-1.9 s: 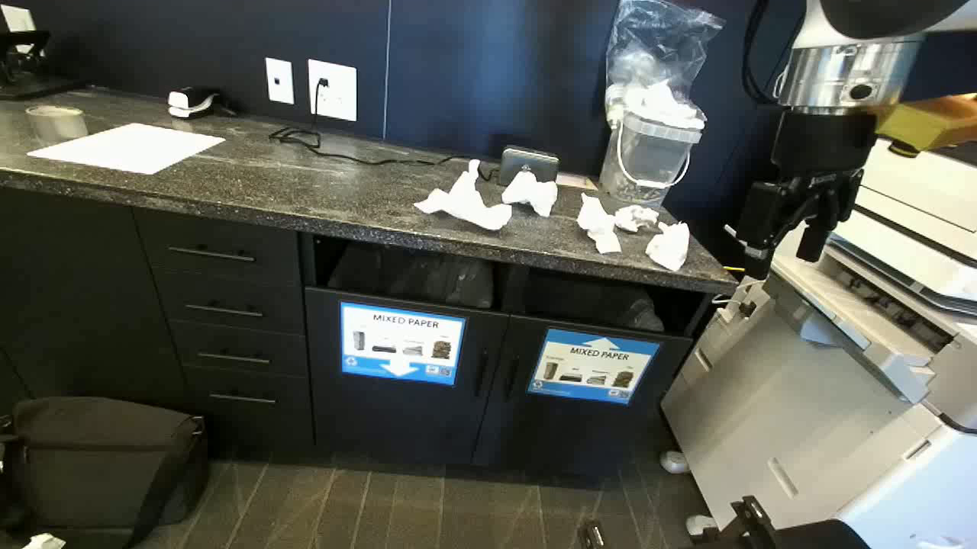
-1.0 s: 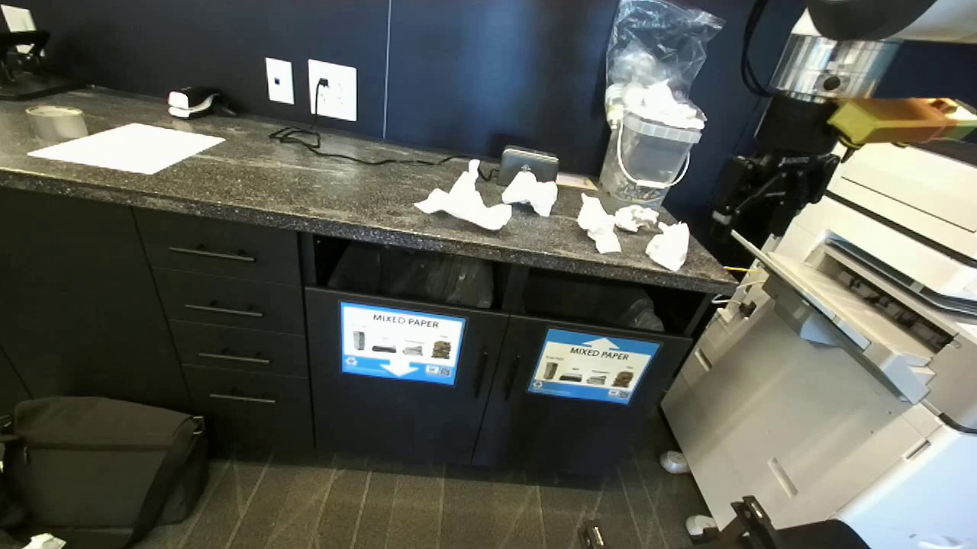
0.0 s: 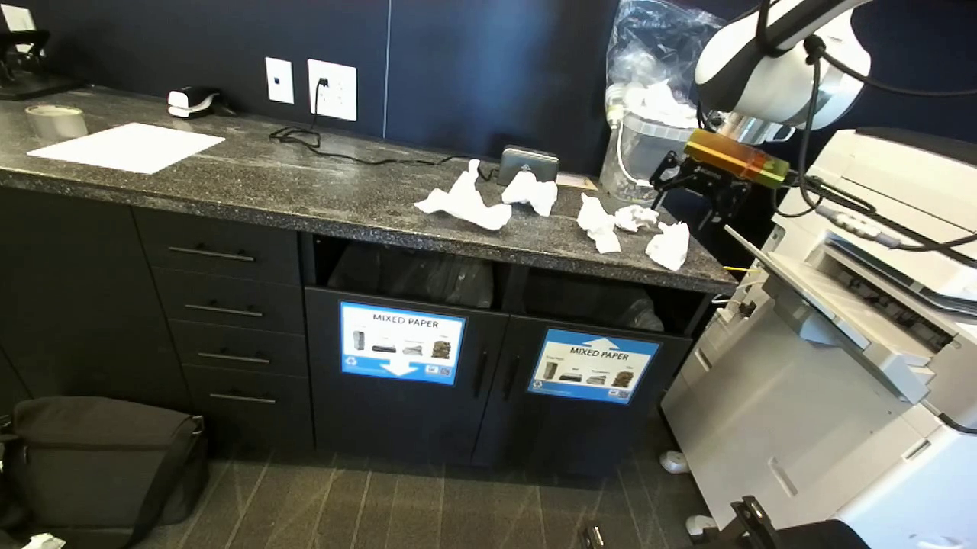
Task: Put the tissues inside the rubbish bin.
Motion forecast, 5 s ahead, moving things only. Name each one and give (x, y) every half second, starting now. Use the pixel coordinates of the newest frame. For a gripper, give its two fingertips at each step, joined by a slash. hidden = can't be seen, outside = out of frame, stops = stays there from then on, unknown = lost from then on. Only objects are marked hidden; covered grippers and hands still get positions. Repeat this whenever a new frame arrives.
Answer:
crumpled white tissue ball: (669, 247) (669, 247) (669, 244) (669, 242) (672, 241) (677, 240) (681, 239) (670, 243) (649, 249) (634, 301) (614, 347)
gripper: (700, 227)/(655, 209) (708, 241)/(667, 222) (701, 240)/(662, 224) (694, 245)/(655, 229) (694, 249)/(656, 235) (685, 248)/(666, 241) (679, 245)/(674, 243) (675, 247)/(670, 245) (641, 254)/(636, 253) (629, 304)/(623, 303) (609, 350)/(603, 349)

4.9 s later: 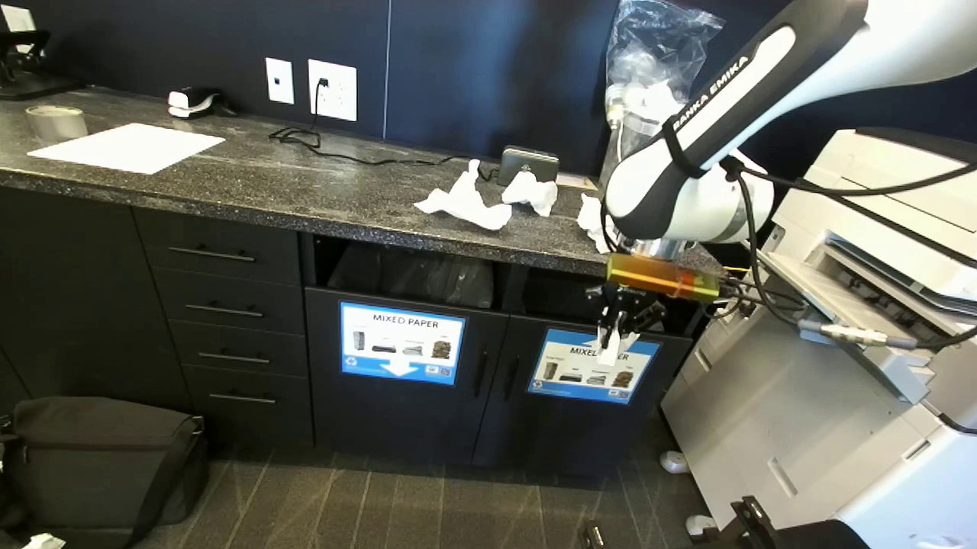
crumpled white tissue ball: (615, 345) (608, 365) (591, 366) (574, 366) hidden hidden hidden hidden (598, 288) (591, 288) (585, 288)
gripper: (612, 345)/(606, 344) (606, 361)/(600, 361) (609, 333)/(604, 333) (576, 376)/(571, 376) (568, 366)/(564, 366) (576, 354)/(571, 354) (592, 320)/(588, 320) (597, 304)/(594, 305) (595, 291)/(591, 291) (587, 290)/(583, 290) (585, 291)/(575, 290)

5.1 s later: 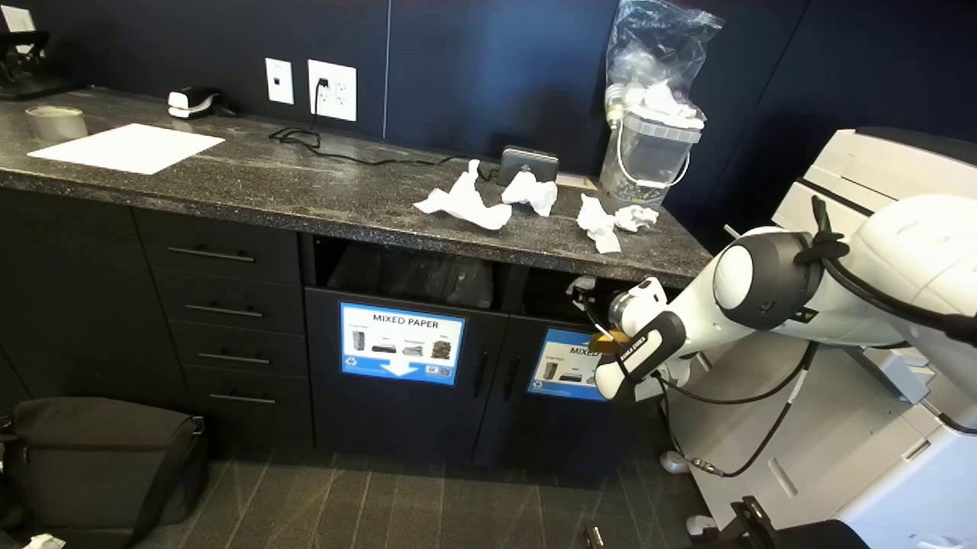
gripper: (588, 291)/(573, 289) (598, 299)/(570, 293) (608, 312)/(577, 302) (615, 311)/(580, 303) (615, 314)/(577, 309) (615, 320)/(574, 317) (626, 320)/(582, 319) (677, 299)/(633, 300) (688, 214)/(646, 221) (656, 133)/(621, 137) (619, 163)/(590, 161)

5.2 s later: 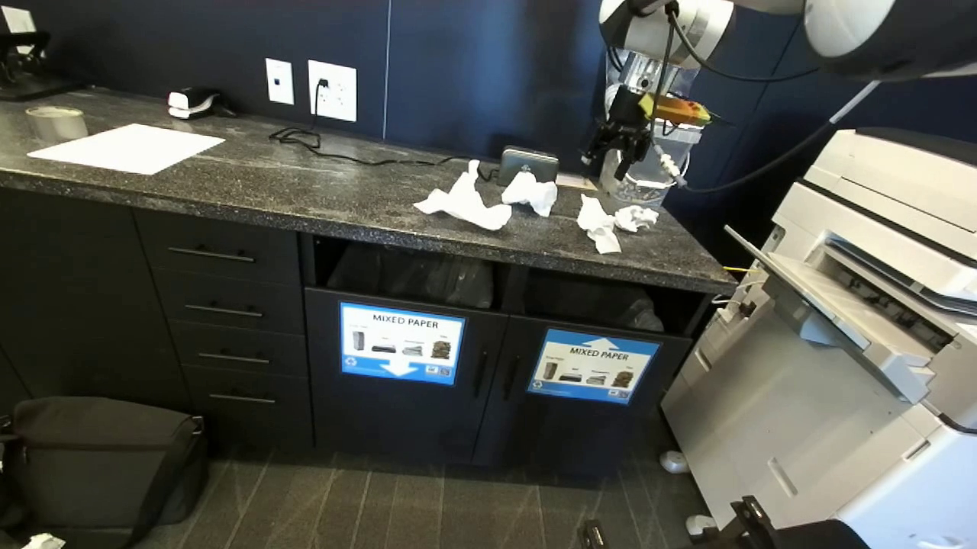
long crumpled white tissue: (598, 224) (598, 224) (600, 224) (604, 224) (605, 225) (599, 223) (599, 223) (600, 223) (593, 223) (585, 223) (577, 223)
gripper: (618, 177)/(587, 175) (622, 186)/(587, 186) (615, 209)/(578, 208) (626, 219)/(588, 217) (629, 226)/(591, 223) (625, 234)/(587, 230) (625, 234)/(588, 231) (615, 236)/(595, 234) (607, 235)/(602, 234) (604, 234)/(600, 233) (587, 234)/(583, 233)

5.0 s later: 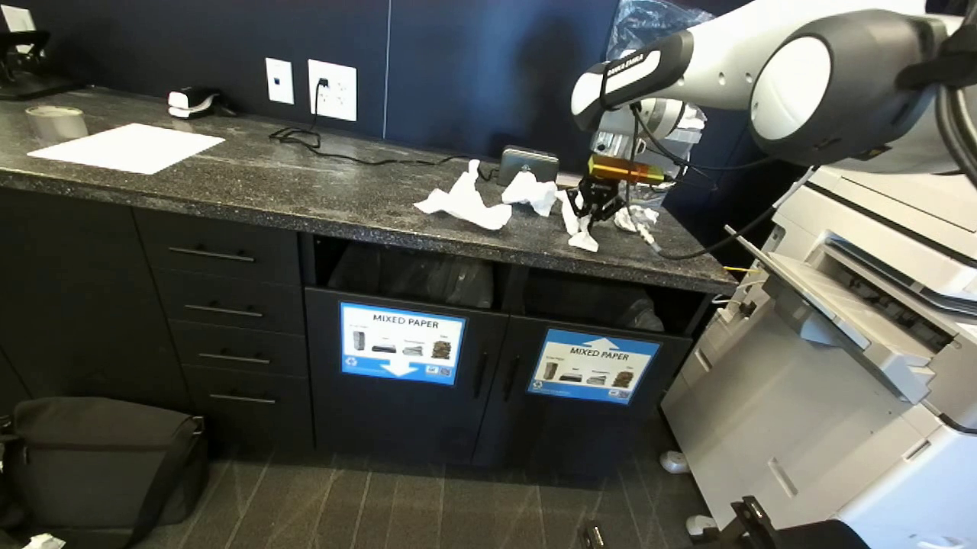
long crumpled white tissue: (577, 223) (576, 237) (574, 251) (569, 289) (560, 343) (581, 322) (566, 323) hidden hidden hidden (603, 294)
gripper: (587, 234)/(583, 233) (574, 240)/(569, 239) (584, 259)/(578, 258) (580, 300)/(574, 299) (569, 358)/(562, 358) (592, 329)/(586, 330) (568, 347)/(562, 347) (569, 350)/(563, 350) (589, 338)/(584, 338) (600, 323)/(595, 323) (607, 312)/(602, 313)

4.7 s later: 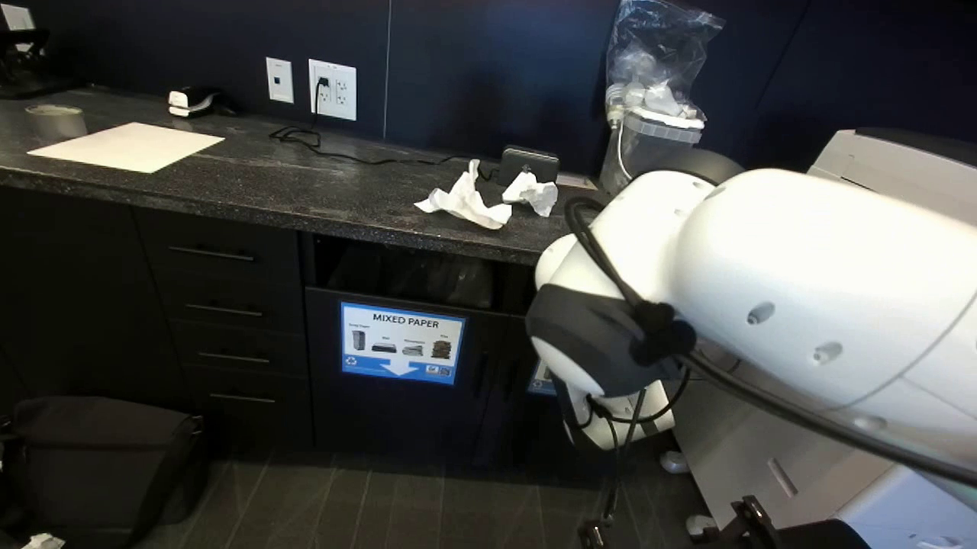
long crumpled white tissue: hidden (603, 294) (605, 294) (602, 292) (572, 304) hidden hidden hidden hidden hidden hidden
gripper: (602, 321)/(597, 322) (609, 305)/(604, 305) (604, 293)/(600, 294) (601, 290)/(597, 290) (607, 289)/(591, 291) (617, 289)/(585, 293) (612, 310)/(579, 312) (613, 314)/(577, 315) (615, 325)/(576, 326) (612, 325)/(570, 327) (633, 316)/(587, 320)

